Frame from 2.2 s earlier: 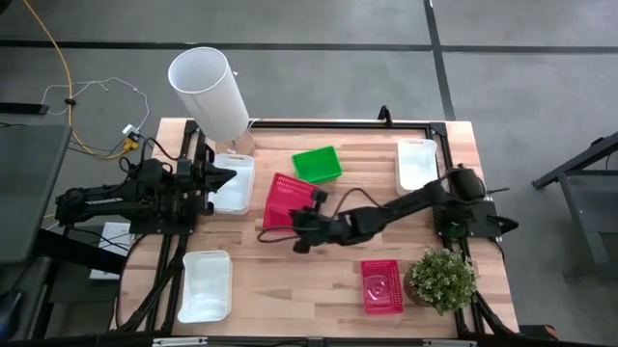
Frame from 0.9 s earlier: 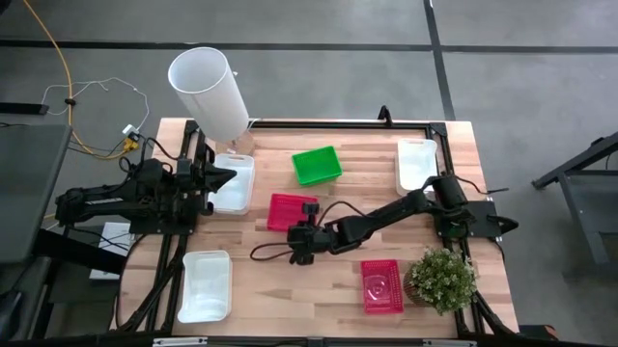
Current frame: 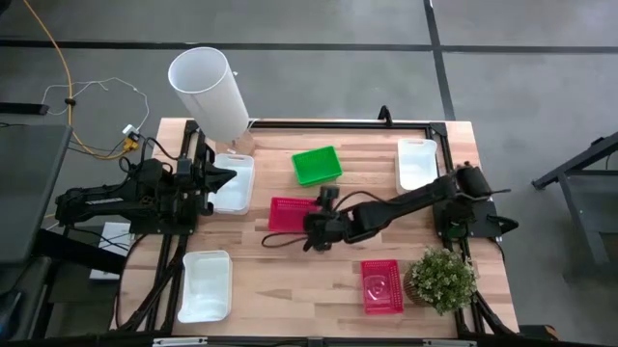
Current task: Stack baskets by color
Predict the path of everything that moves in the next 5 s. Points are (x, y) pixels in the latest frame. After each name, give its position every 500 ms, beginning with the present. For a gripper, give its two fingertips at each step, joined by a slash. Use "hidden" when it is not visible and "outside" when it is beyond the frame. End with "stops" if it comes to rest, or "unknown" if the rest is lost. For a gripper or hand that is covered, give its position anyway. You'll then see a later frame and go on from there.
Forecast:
pink plastic basket: (381, 286) (381, 286) (381, 286) (381, 286) (381, 286) (381, 286) (378, 283) (357, 260) (329, 215) (296, 215) (293, 215)
robot's right gripper: (310, 217)/(312, 202) (343, 203)/(348, 192) (354, 193)/(357, 181) (351, 200)/(353, 188) (366, 256)/(367, 245) (375, 265)/(376, 254) (375, 264)/(376, 258) (360, 241)/(360, 241) (347, 200)/(347, 200) (313, 203)/(313, 203) (313, 212)/(313, 212)

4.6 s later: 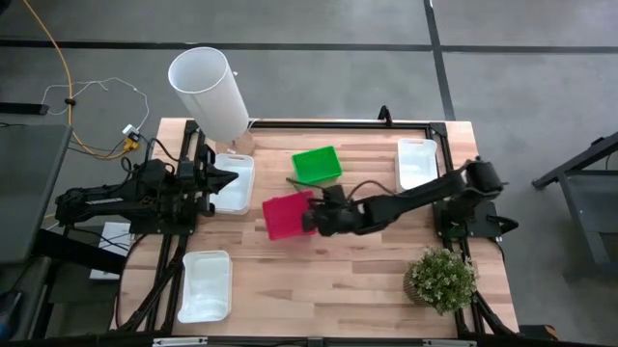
robot's right gripper: (310, 207)/(310, 207) (316, 211)/(316, 211) (316, 211)/(316, 211) (311, 211)/(320, 211) (338, 218)/(348, 208) (360, 212)/(366, 202) (347, 191)/(349, 186) (314, 188)/(314, 187) (304, 187)/(304, 187) (301, 179)/(301, 179) (308, 175)/(308, 175)

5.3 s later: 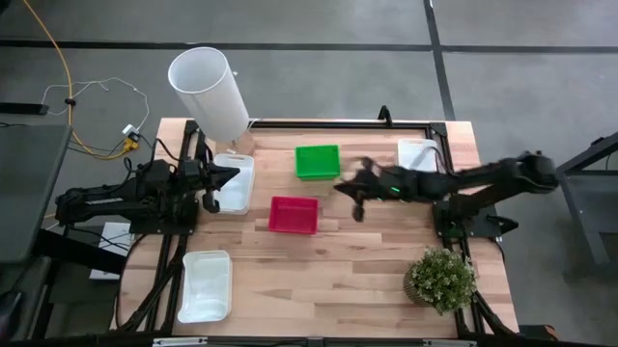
white plastic basket: (206, 286) (206, 286) (206, 286) (206, 286) (206, 286) (206, 286) (212, 284) (211, 283) (211, 284) (236, 296) (258, 239)
robot's left gripper: (239, 170)/(239, 170) (240, 171)/(240, 171) (246, 175)/(247, 181) (246, 181)/(249, 193) (237, 247)/(233, 259) (226, 273)/(218, 283) (236, 273)/(228, 282) (243, 271)/(233, 276) (243, 274)/(233, 278) (241, 269)/(241, 269) (252, 210)/(252, 210)
robot's right gripper: (334, 187)/(334, 187) (351, 186)/(351, 186) (351, 184)/(351, 184) (351, 186)/(351, 186) (351, 187)/(351, 187) (351, 185)/(351, 185) stops

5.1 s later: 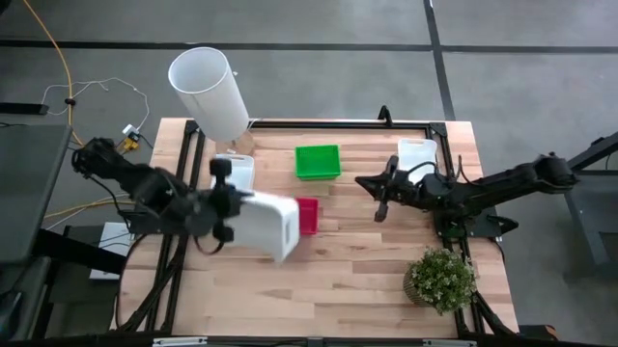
white plastic basket: (263, 225) (265, 186) (243, 169) (230, 171) (232, 179) (236, 185) (239, 189) stops
white plastic basket: (230, 184) (230, 184) (230, 184) (230, 184) (232, 187) (236, 192) stops
robot's left gripper: (254, 196)/(254, 196) (247, 165)/(247, 165) (226, 162)/(226, 162) (208, 170)/(208, 170) (209, 179)/(209, 179) (216, 190)/(216, 190) (216, 192)/(219, 192) (216, 177)/(226, 180) (216, 176)/(217, 176) (221, 177)/(221, 177) (268, 185)/(268, 185)

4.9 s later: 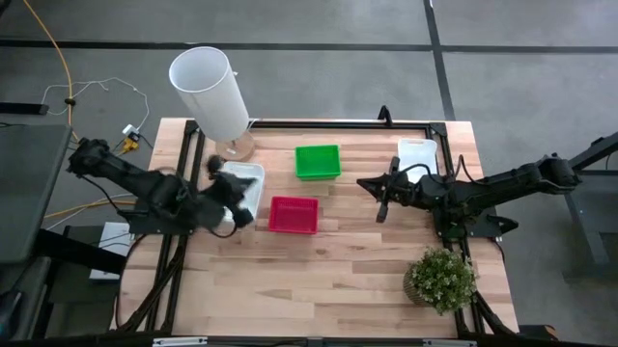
white plastic basket: (417, 167) (417, 167) (417, 167) (417, 167) (417, 167) (412, 164) (392, 154) (340, 169) (285, 192) (280, 193) (284, 190)
robot's left gripper: (255, 178)/(255, 178) (283, 188)/(283, 188) (249, 188)/(249, 188) (245, 186)/(245, 186) (245, 187)/(245, 187) (245, 186)/(245, 186) (244, 187)/(244, 187) (241, 183)/(241, 183) (243, 185)/(243, 185) (245, 180)/(245, 186) (242, 172)/(248, 186)
robot's right gripper: (356, 181)/(356, 181) (356, 181)/(356, 181) (356, 181)/(356, 181) (365, 164)/(367, 161) (396, 166)/(410, 164) (392, 172)/(402, 171) (390, 169)/(390, 169) (334, 189)/(334, 189) (288, 217)/(288, 217) (285, 219)/(285, 219) (289, 214)/(289, 214)

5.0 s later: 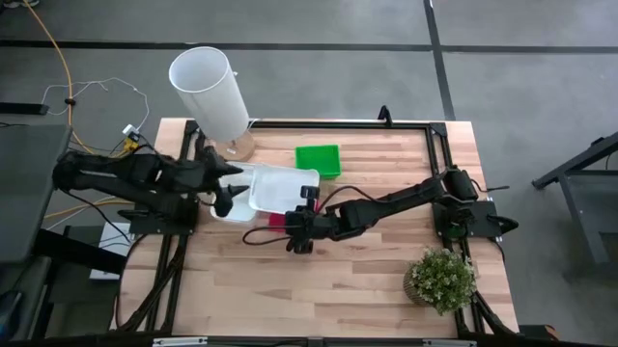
white plastic basket: (238, 193) (238, 193) (233, 196) (228, 198) stops
white plastic basket: (238, 195) (238, 195) (233, 197) (228, 200) stops
white plastic basket: (284, 190) (282, 190) (272, 192) (263, 194) (252, 193) (240, 187) (234, 195) (245, 172) (244, 155) stops
robot's left gripper: (244, 171)/(249, 186) (245, 175)/(255, 187) (249, 180)/(254, 186) (251, 184)/(251, 184) (230, 170)/(230, 170) (211, 163)/(211, 163) (210, 169)/(210, 169) (220, 140)/(220, 140) (214, 121)/(214, 121) stops
robot's right gripper: (289, 214)/(289, 214) (287, 214)/(287, 214) (286, 215)/(286, 215) (283, 216)/(284, 210) (294, 219)/(298, 199) (318, 207)/(324, 189) (345, 194)/(353, 177) (332, 204)/(337, 188) (267, 212)/(268, 211) (234, 222)/(234, 222) (244, 219)/(244, 219)

